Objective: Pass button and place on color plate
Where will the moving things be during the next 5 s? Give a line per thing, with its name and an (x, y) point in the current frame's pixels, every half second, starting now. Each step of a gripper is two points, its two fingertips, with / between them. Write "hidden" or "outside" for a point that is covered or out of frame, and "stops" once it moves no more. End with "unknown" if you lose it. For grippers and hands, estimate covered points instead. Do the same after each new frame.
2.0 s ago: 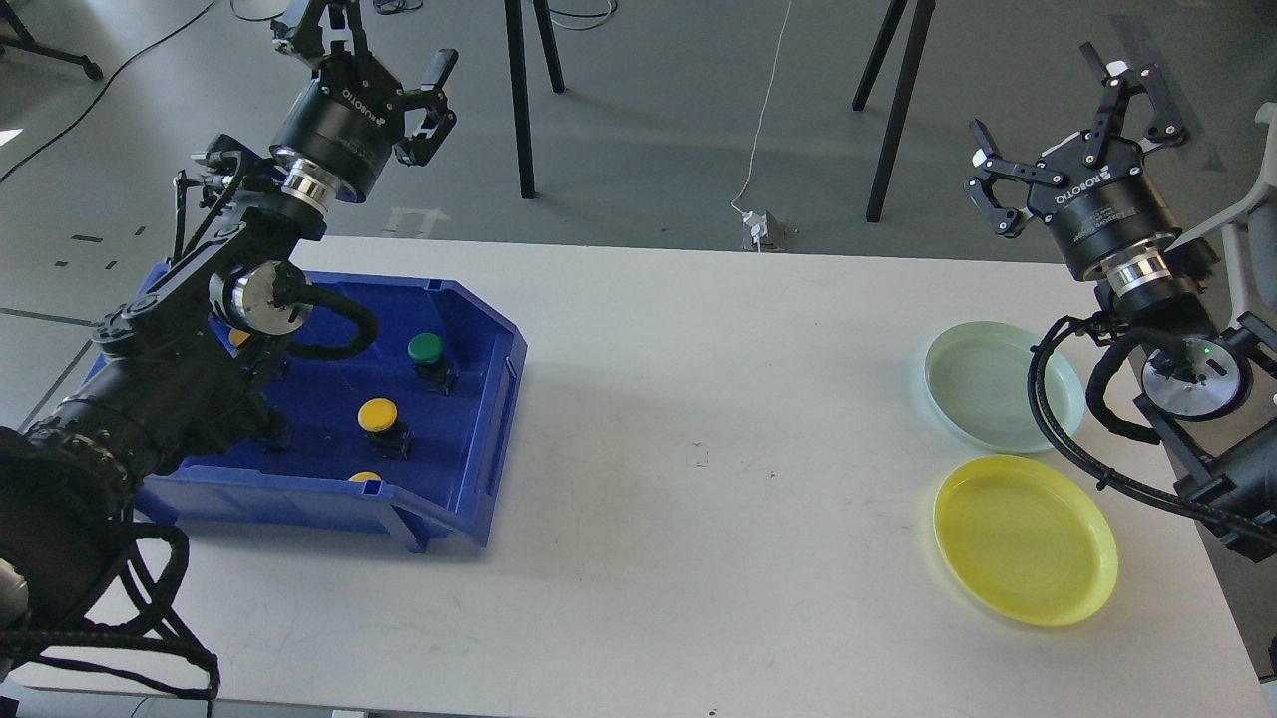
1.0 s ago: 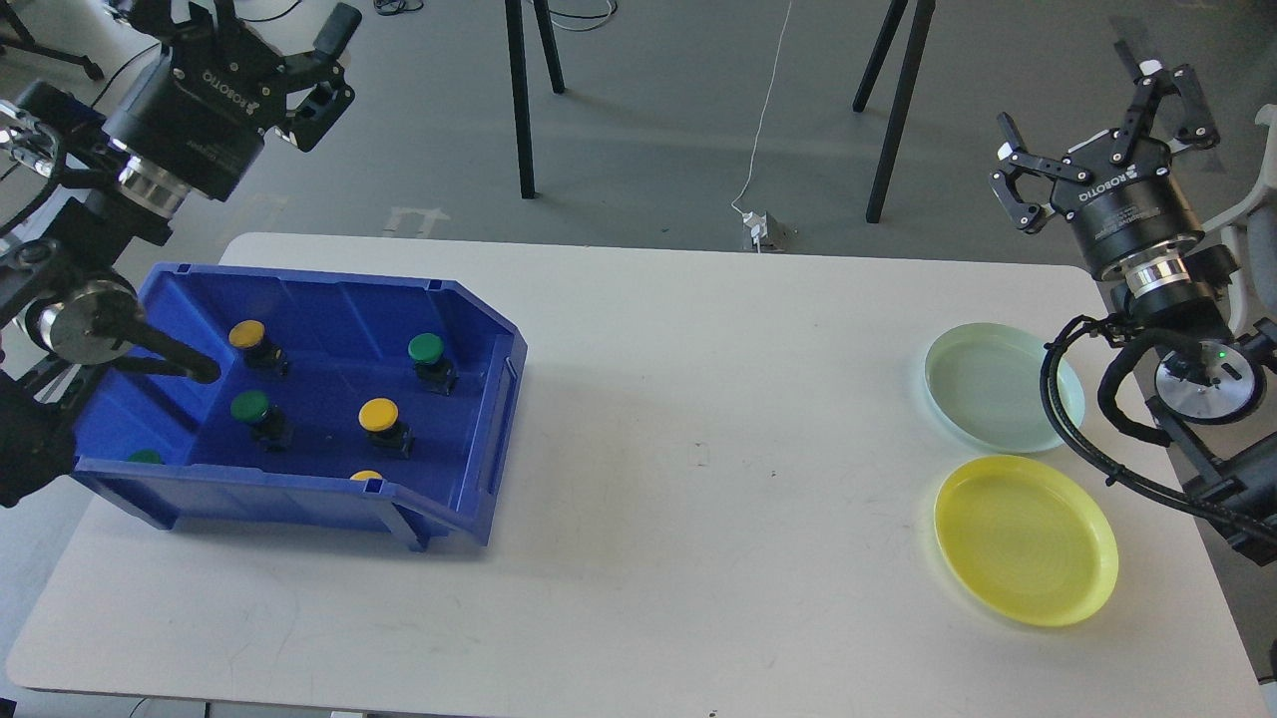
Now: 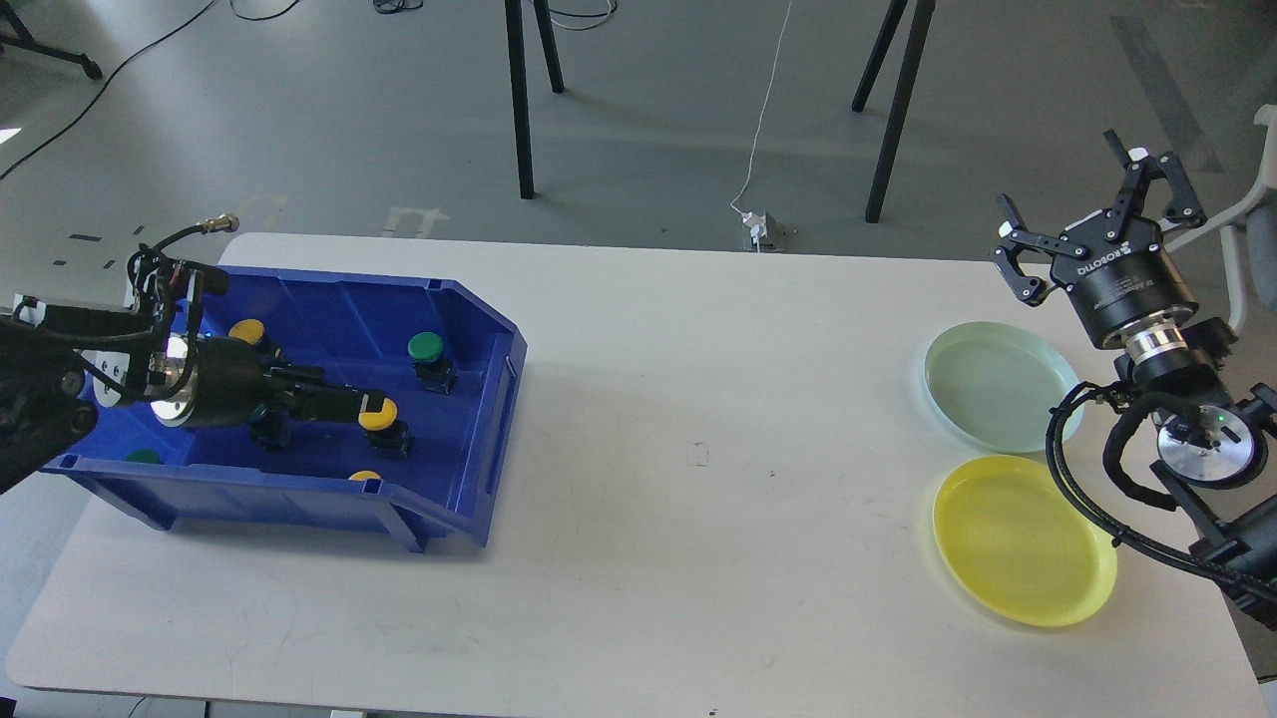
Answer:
yellow push button: (385, 425) (385, 425) (385, 425) (385, 425) (385, 425) (387, 425) (389, 425) (391, 423) (361, 340) (397, 235) (534, 189)
robot's left gripper: (368, 402)/(309, 385) (395, 410)/(337, 394) (412, 414)/(355, 401) (404, 444)/(347, 430) (402, 436)/(344, 423) (403, 434)/(347, 424) (403, 429)/(358, 421) (388, 417)/(382, 416) (363, 339)/(358, 338) (393, 158)/(391, 161) (640, 134)/(640, 141)
robot's right gripper: (1108, 134)/(1009, 192) (1112, 140)/(1013, 198) (1118, 150)/(1019, 207) (1117, 159)/(1019, 215) (1117, 169)/(1020, 225) (1116, 173)/(1020, 228) (1116, 177)/(1020, 232) (1119, 184)/(1023, 238) (1125, 192)/(1029, 245) (1149, 168)/(1045, 219) (925, 188)/(864, 270)

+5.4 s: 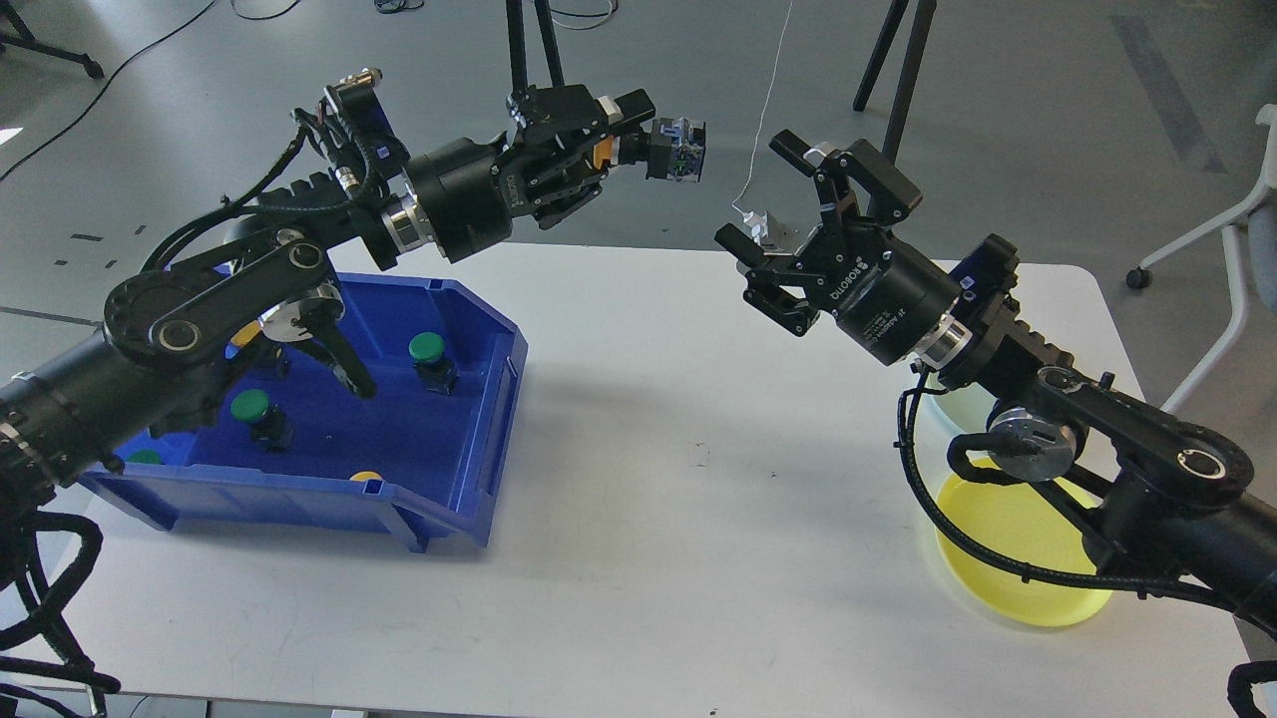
yellow push button: (648, 150) (646, 148) (645, 146) (641, 149) (730, 167) (987, 371) (1091, 495) (1059, 512) (996, 530) (978, 538) (978, 538)
robot's left gripper: (643, 134)/(642, 140) (640, 135)/(639, 141) (638, 134)/(637, 140) (638, 128)/(636, 145) (609, 82)/(611, 158) (606, 81)/(609, 158) (562, 67)/(567, 145) (333, 234)/(276, 239) (264, 388)/(197, 375) (269, 395)/(201, 387) (284, 406)/(215, 401)
robot's right gripper: (766, 133)/(715, 220) (732, 82)/(681, 174) (674, 100)/(650, 157) (663, 131)/(659, 140) (716, 143)/(716, 144) (1027, 361)/(1027, 362) (1142, 500)/(1141, 521) (1110, 478)/(1099, 544) (1099, 350)/(1064, 420) outside/(1115, 93) (1253, 8)/(1109, 104)

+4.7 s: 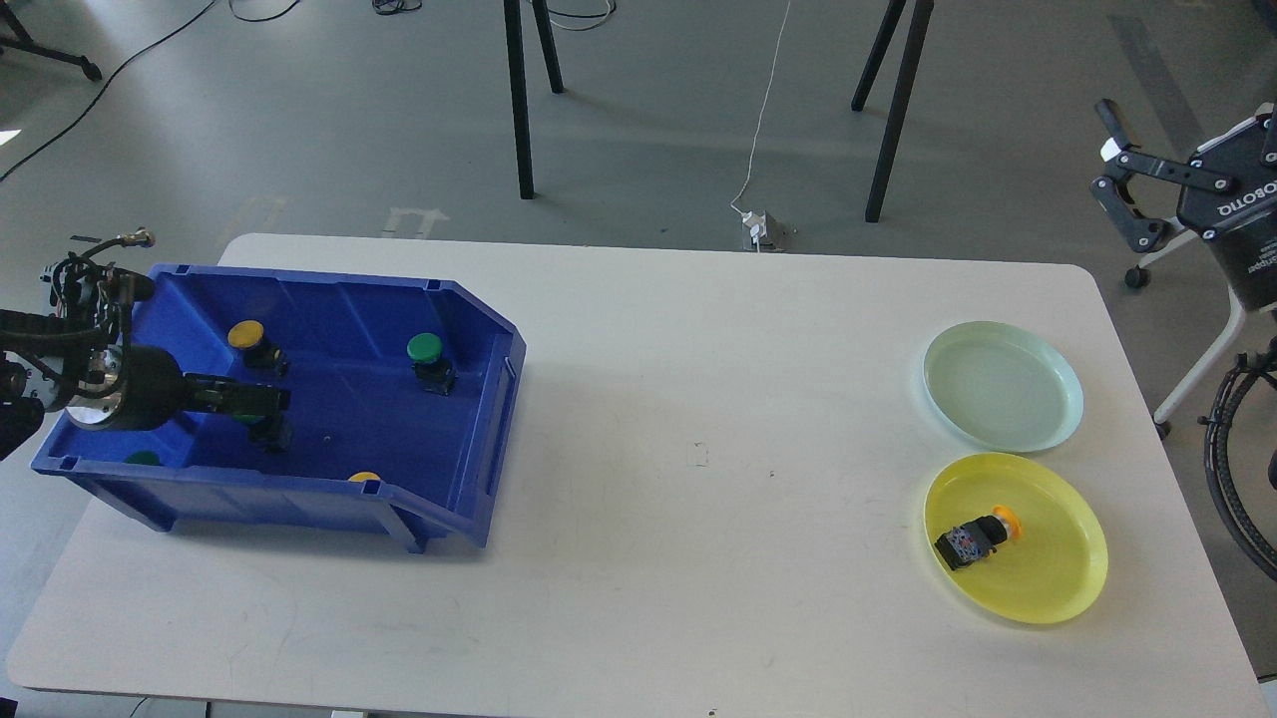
green push button: (261, 419) (261, 419) (261, 419) (261, 419) (266, 373) (369, 247) (534, 120) (568, 152) stops
robot's left gripper: (271, 403)/(202, 398) (288, 408)/(219, 404) (271, 426)/(213, 422) (261, 418)/(246, 417) (255, 390)/(251, 390) (291, 178)/(289, 179) (556, 138)/(556, 142) (559, 151)/(558, 155) stops
robot's right gripper: (1254, 2)/(1110, 98) (1247, 17)/(1106, 111) (1239, 33)/(1101, 125) (1235, 46)/(1099, 136) (1232, 60)/(1099, 148) (1191, 100)/(1074, 185) (912, 121)/(850, 218) (731, 122)/(690, 213) (638, 104)/(612, 195) (595, 126)/(581, 178) (592, 126)/(580, 169)

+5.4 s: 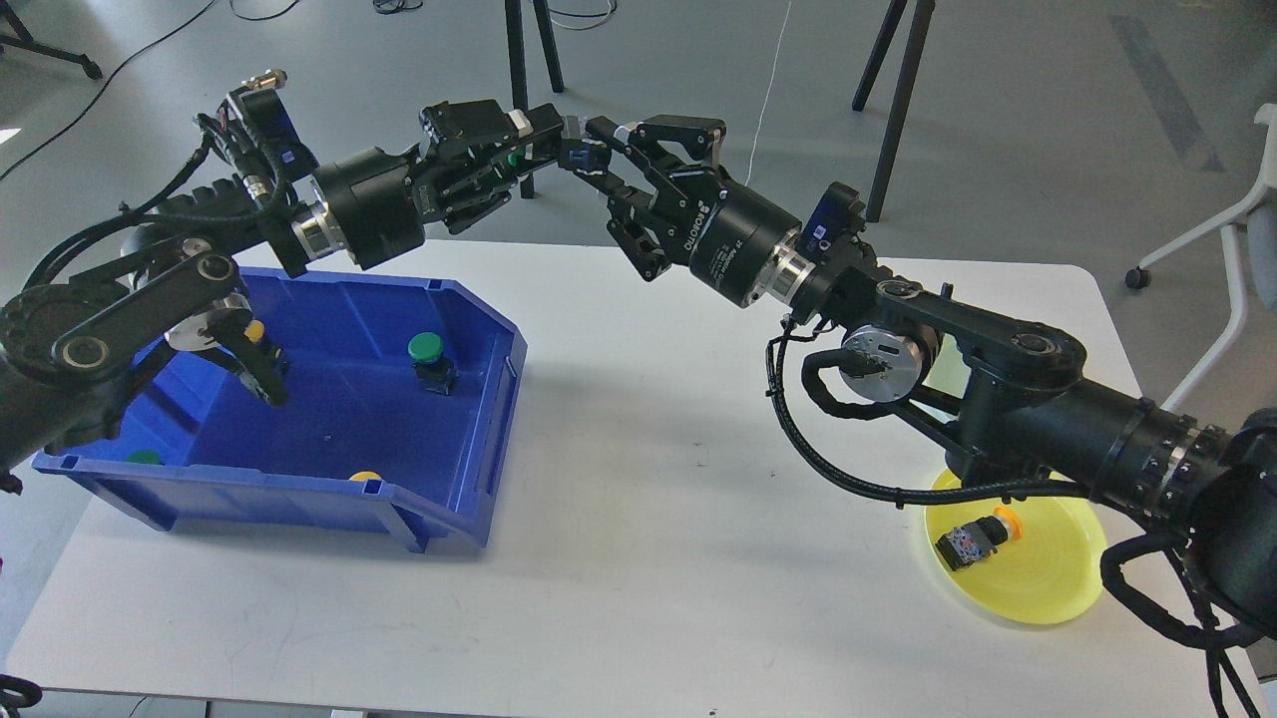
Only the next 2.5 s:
green push button: (559, 154) (550, 150) (786, 143) (973, 256) (1033, 384) (1042, 387)
robot's left gripper: (552, 149)/(552, 154) (546, 119)/(540, 183) (540, 108)/(538, 177) (530, 100)/(531, 172) (530, 101)/(531, 173) (485, 71)/(503, 153)
robot's right gripper: (585, 133)/(580, 152) (574, 149)/(574, 150) (762, 140)/(761, 141) (1066, 297)/(1066, 297) (1068, 355)/(1011, 414) (1042, 220)/(968, 281)

